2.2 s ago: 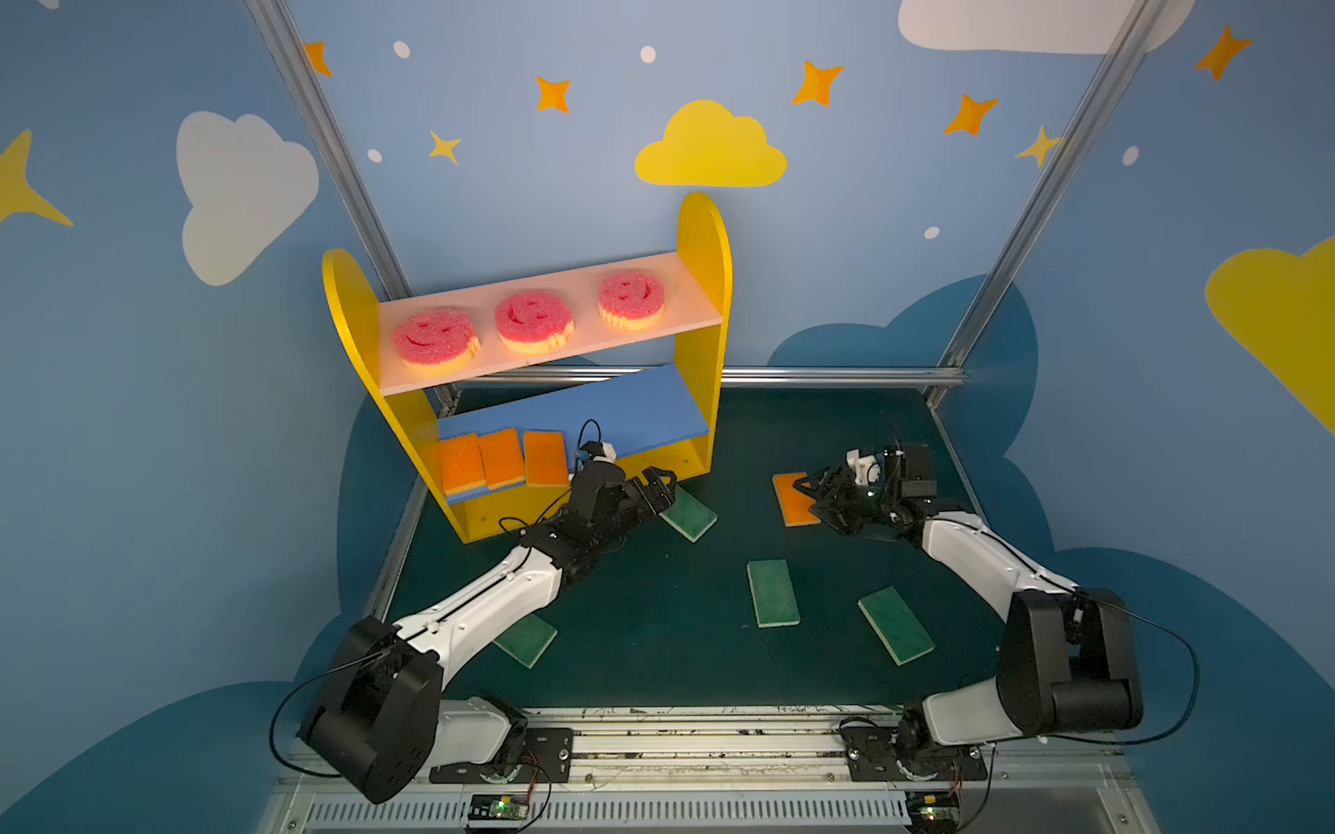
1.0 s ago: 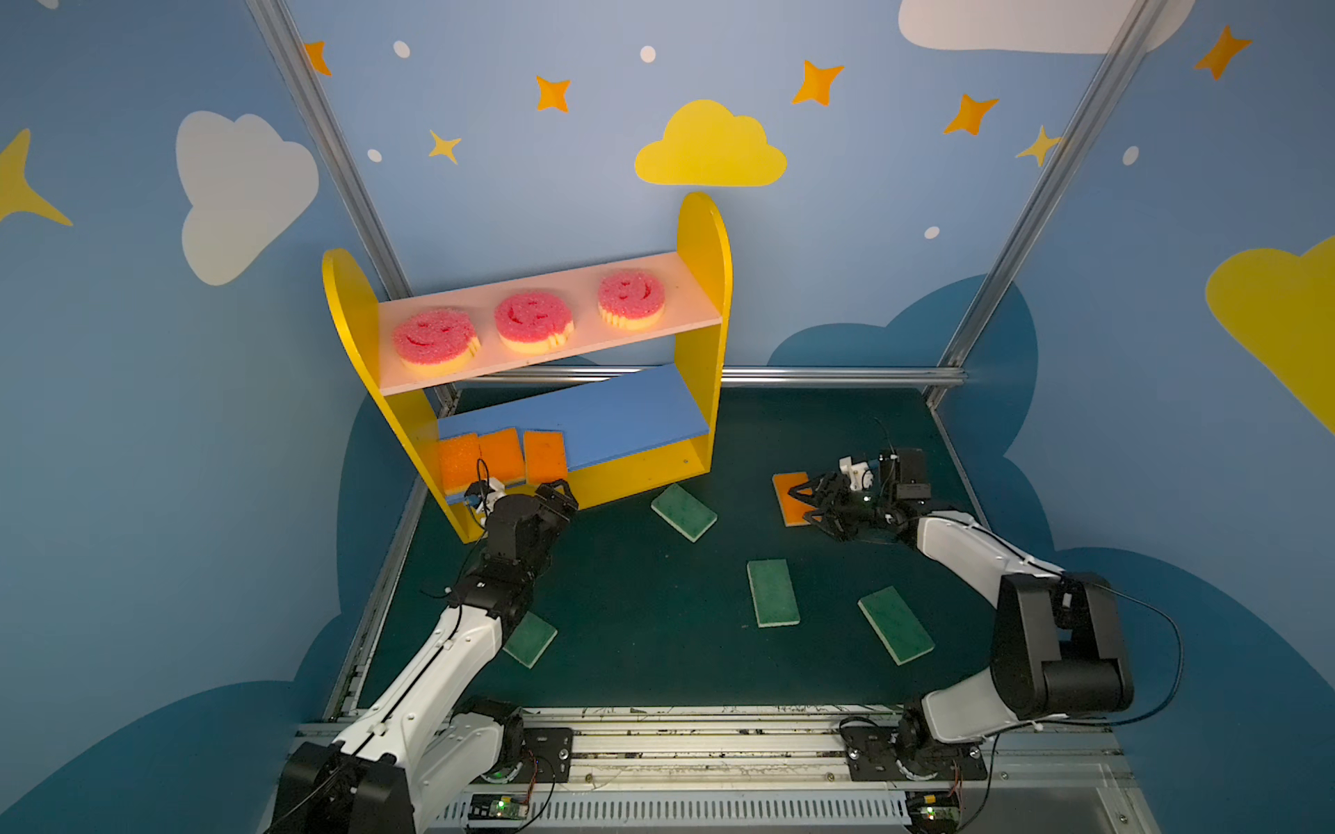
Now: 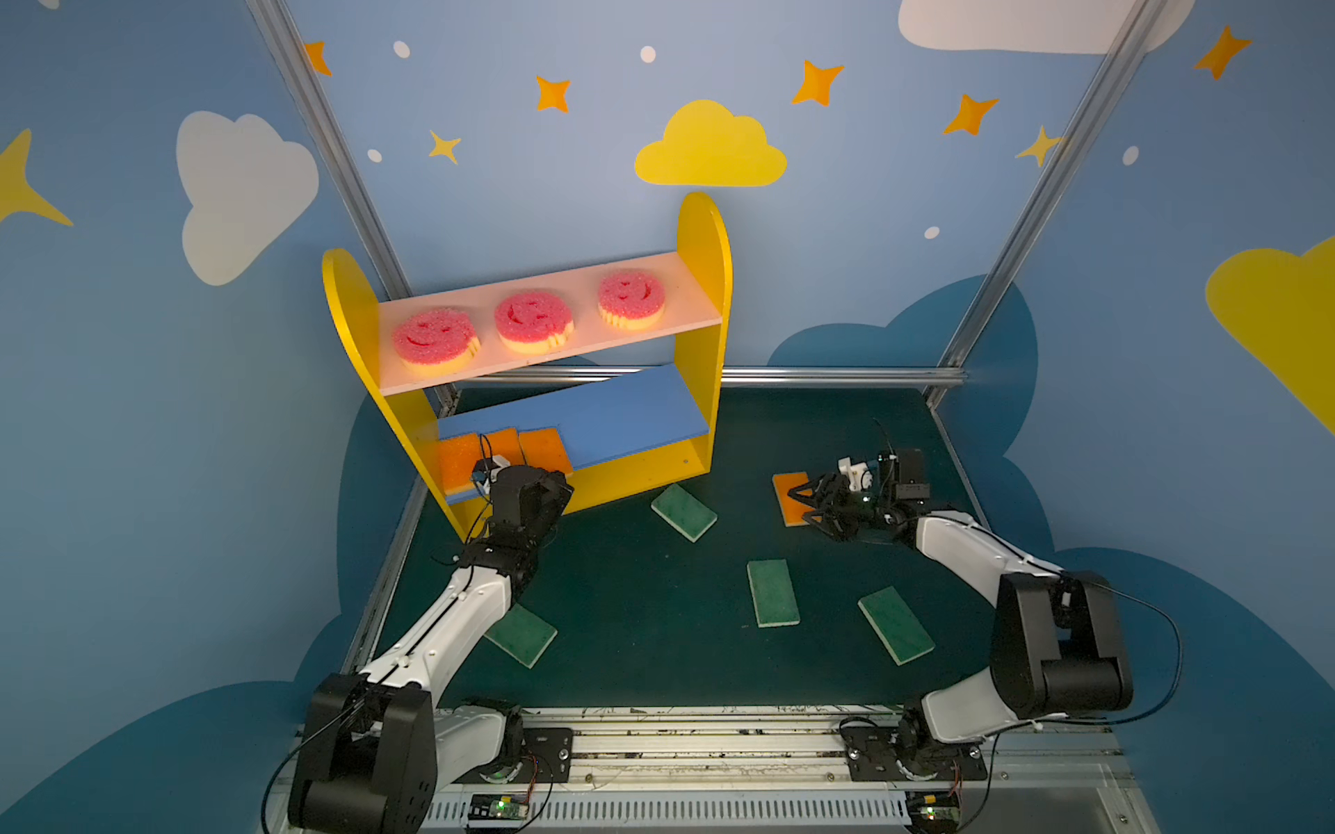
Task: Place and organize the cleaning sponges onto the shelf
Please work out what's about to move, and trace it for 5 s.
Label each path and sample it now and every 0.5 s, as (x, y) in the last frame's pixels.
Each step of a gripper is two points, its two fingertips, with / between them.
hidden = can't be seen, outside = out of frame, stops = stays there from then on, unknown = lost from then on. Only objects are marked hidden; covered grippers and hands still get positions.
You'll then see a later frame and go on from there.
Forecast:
orange rectangular sponge: (797, 498) (797, 498) (797, 498) (797, 498) (797, 498) (797, 498) (797, 498) (796, 498) (793, 497) (791, 496) (768, 494)
robot's left gripper: (558, 476)/(560, 473) (569, 466)/(569, 466) (587, 481)/(605, 459) (560, 481)/(577, 455) (552, 472)/(570, 447) (567, 474)/(593, 447) (599, 493)/(634, 470) (607, 543)/(647, 522) (609, 556)/(650, 536) (607, 562)/(648, 542) (618, 557)/(653, 539)
robot's right gripper: (790, 494)/(802, 515) (789, 495)/(801, 516) (788, 495)/(800, 516) (788, 497)/(800, 518) (788, 497)/(800, 518) (788, 499)/(801, 520) (819, 495)/(831, 518) (818, 497)/(833, 519) (807, 495)/(823, 514) (801, 509)/(803, 512) (799, 517)/(800, 517)

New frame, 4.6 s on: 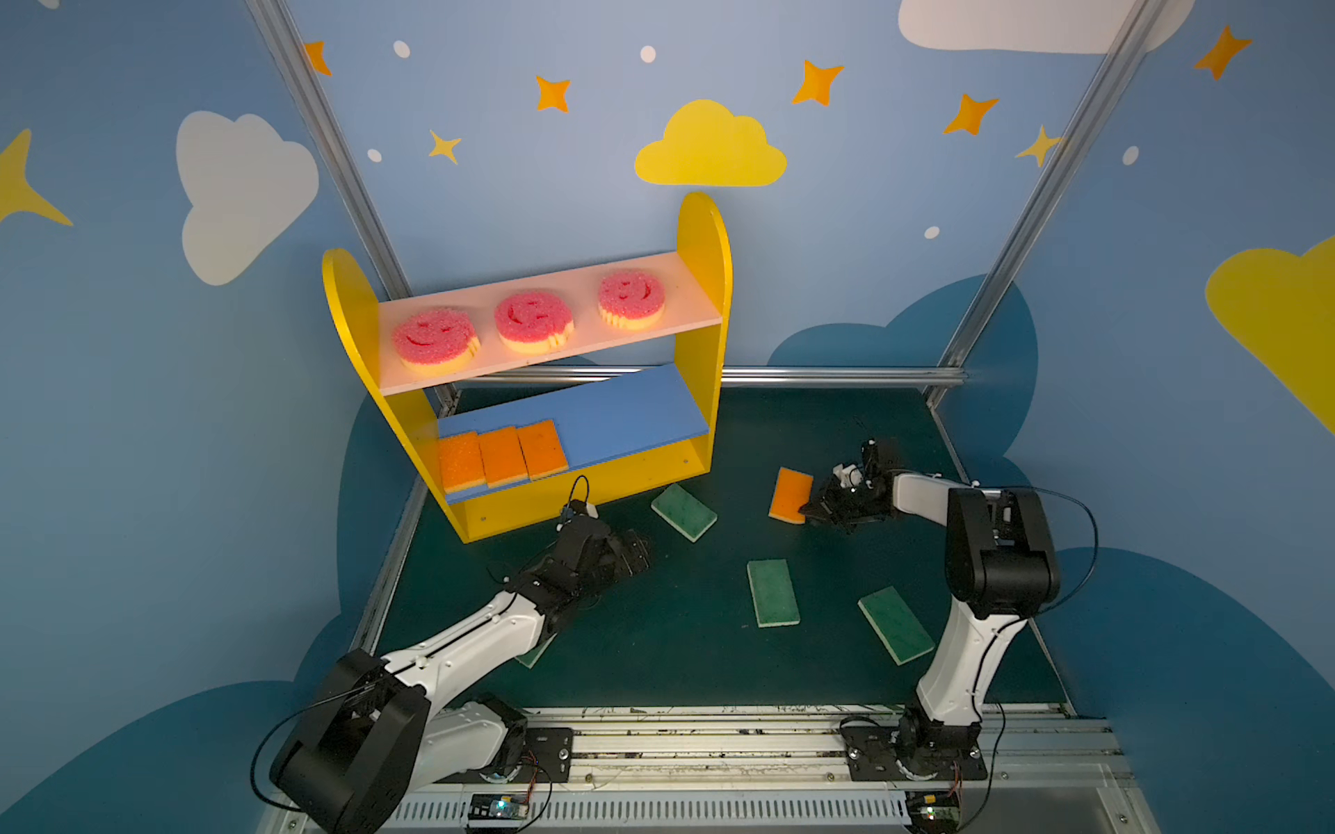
orange rectangular sponge: (791, 496) (762, 493) (734, 491) (693, 475) (676, 475) (671, 475) (668, 475) (642, 464) (611, 450) (600, 440) (601, 438)
robot's left gripper: (608, 562)/(649, 542) (624, 554)/(654, 538) (645, 535)/(667, 526) (666, 529)/(684, 522) (668, 513)/(685, 505) (667, 509)/(681, 501) (665, 498)/(666, 498) (629, 482)/(630, 482) (601, 465)/(601, 465) (601, 454)/(602, 453) (602, 464)/(613, 440)
robot's right gripper: (802, 510)/(802, 510) (796, 518)/(796, 518) (750, 509)/(750, 509) (704, 490)/(704, 490) (689, 493)/(689, 493) (683, 494)/(683, 494) (681, 495)/(681, 495) (683, 486)/(692, 501) (700, 484)/(709, 499) stops

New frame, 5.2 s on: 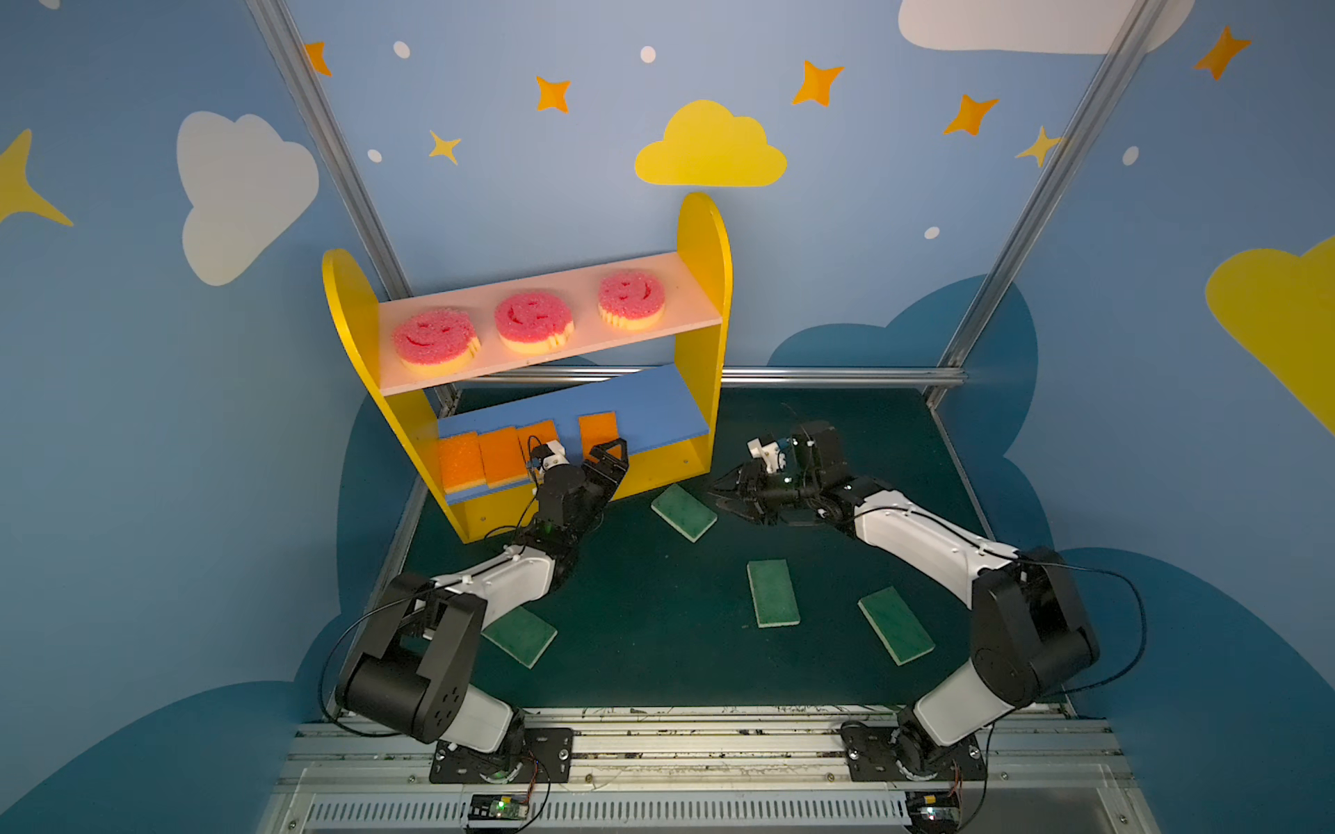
robot's left gripper: (607, 470)/(624, 441) (606, 486)/(634, 459) (573, 550)/(608, 526) (555, 574)/(589, 546) (552, 576)/(583, 547) (549, 577)/(580, 547) (548, 578)/(579, 547) (549, 582)/(582, 552) (575, 582)/(608, 559) (648, 585)/(678, 575) (726, 579)/(754, 574)
robot's right gripper: (707, 488)/(716, 502) (685, 475)/(685, 475) (641, 459)/(649, 467) (614, 457)/(624, 467) (610, 454)/(614, 458) (608, 452)/(608, 452) (598, 453)/(599, 453) (591, 449)/(599, 459) (608, 448)/(618, 460) (699, 465)/(708, 477) (788, 502)/(795, 518)

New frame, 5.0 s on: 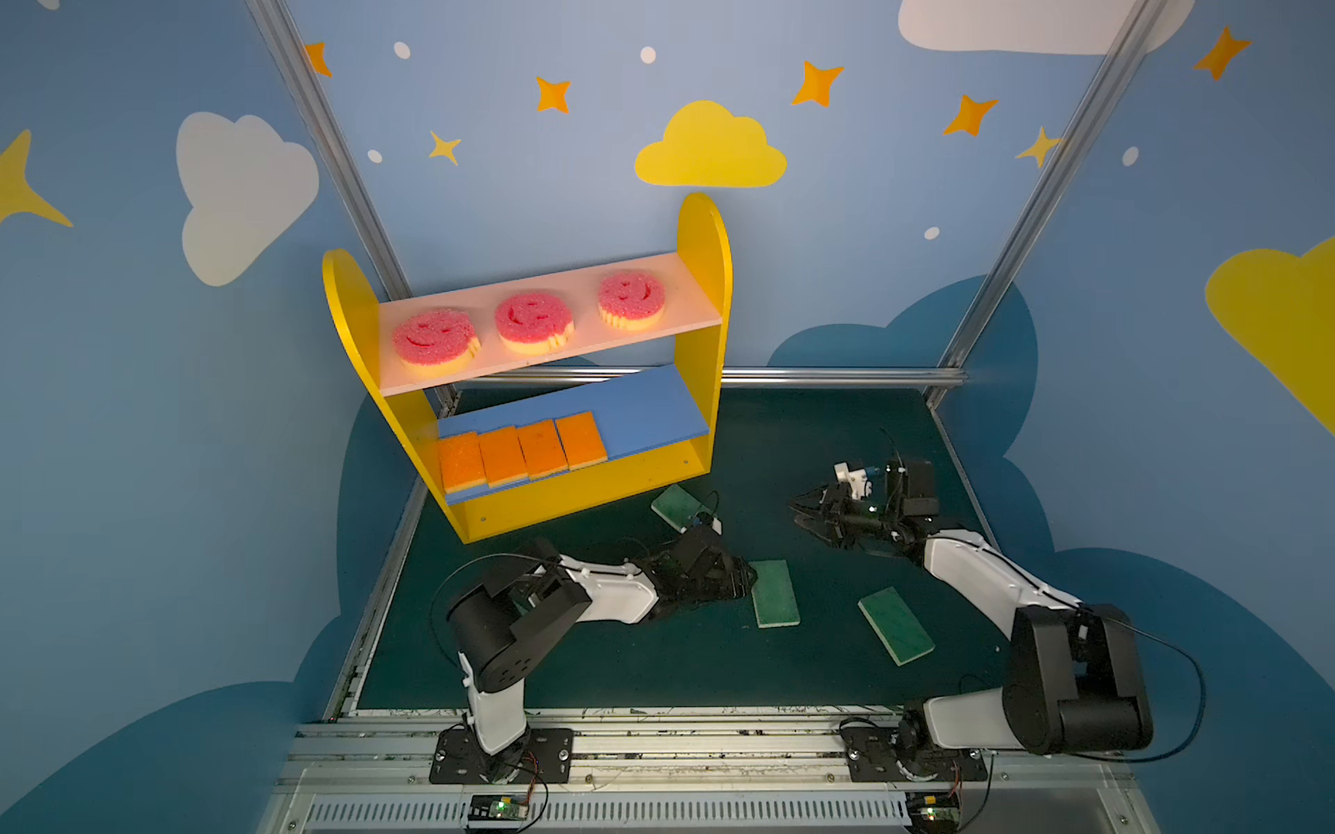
green rectangular sponge: (774, 592) (776, 594) (763, 590) (737, 557) (714, 550) (704, 538) (701, 533) (684, 515) (668, 509) (658, 515) (653, 517)
robot's left gripper: (726, 579)/(754, 574) (755, 574)/(771, 571) (748, 565)/(748, 565) (718, 535)/(718, 535) (693, 519)/(693, 519) (685, 516)/(685, 516) (656, 527)/(678, 511) (645, 560)/(666, 547) (641, 551)/(652, 541) (639, 547)/(649, 535) (639, 539)/(639, 539)
robot's right gripper: (788, 502)/(795, 518) (809, 512)/(814, 529) (809, 516)/(816, 535) (775, 524)/(783, 540) (731, 510)/(738, 522) (715, 509)/(716, 510) (715, 503)/(715, 504) (707, 487)/(707, 487) (688, 484)/(688, 485) (679, 487)/(679, 487) (674, 491)/(674, 491)

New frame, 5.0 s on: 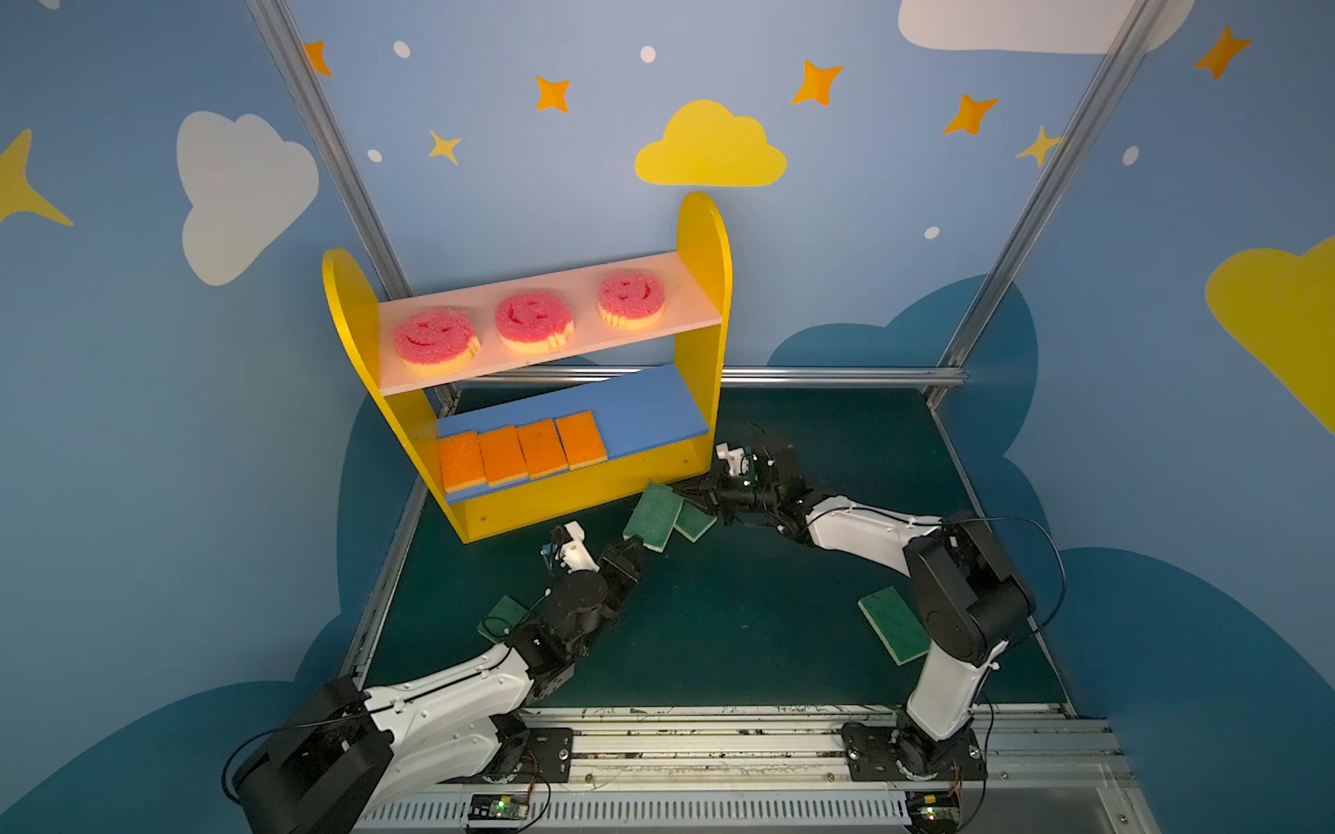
green rectangular sponge: (653, 517) (614, 523) (537, 524) (519, 535) (506, 521) (505, 514) stops
robot's left gripper: (639, 539)/(639, 539) (599, 547)/(599, 546) (529, 552)/(529, 552) (512, 559)/(512, 559) (501, 546)/(501, 546) (501, 537)/(501, 537) (491, 524)/(491, 524) (494, 522)/(494, 521) (493, 531)/(495, 511) (491, 524)/(496, 496) (504, 558)/(517, 525)
robot's right gripper: (674, 491)/(674, 491) (670, 482)/(680, 498) (686, 477)/(697, 492) (689, 481)/(699, 496) (691, 481)/(700, 496) (697, 479)/(705, 494) (706, 474)/(713, 489) (708, 475)/(714, 490) (709, 475)/(715, 490) (709, 480)/(717, 495) (703, 499)/(713, 513)

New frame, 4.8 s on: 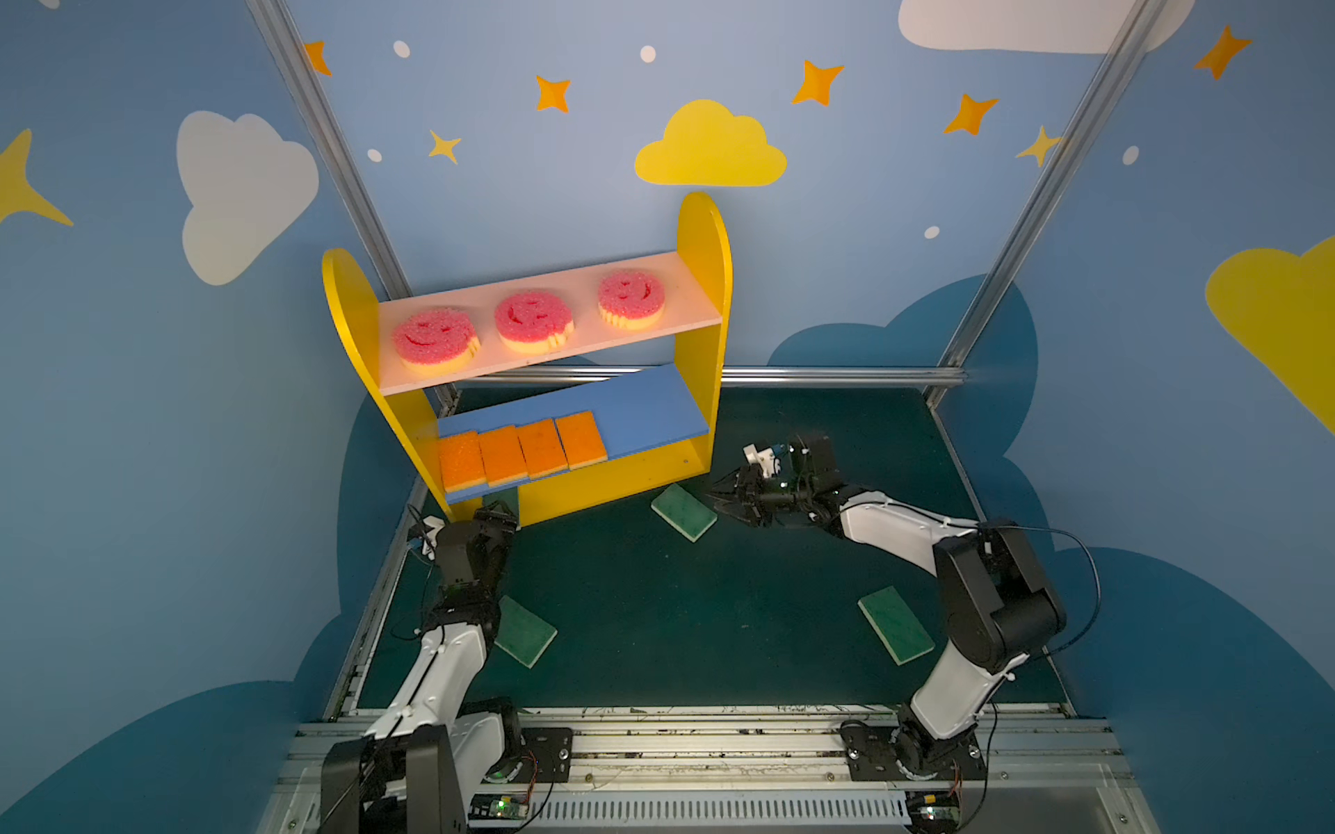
green rectangular sponge: (517, 632) (517, 632) (517, 632) (517, 632) (517, 630) (597, 581) (633, 559) (643, 555) (643, 555) (639, 555) (648, 530)
robot's left gripper: (492, 533)/(502, 503) (512, 596)/(532, 548) (508, 620)/(531, 569) (512, 623)/(532, 581) (517, 622)/(538, 591) (577, 571)/(601, 548) (636, 546)/(658, 524) (619, 563)/(650, 541) (590, 582)/(625, 554) (562, 598)/(586, 559) (569, 588)/(591, 557)
robot's right gripper: (705, 491)/(714, 506) (704, 502)/(714, 515) (705, 505)/(716, 519) (705, 505)/(715, 519) (704, 507)/(715, 520) (706, 507)/(717, 521) (709, 504)/(720, 518) (668, 521)/(681, 529) (652, 535)/(668, 541) (647, 548)/(659, 552) (652, 549)/(652, 549)

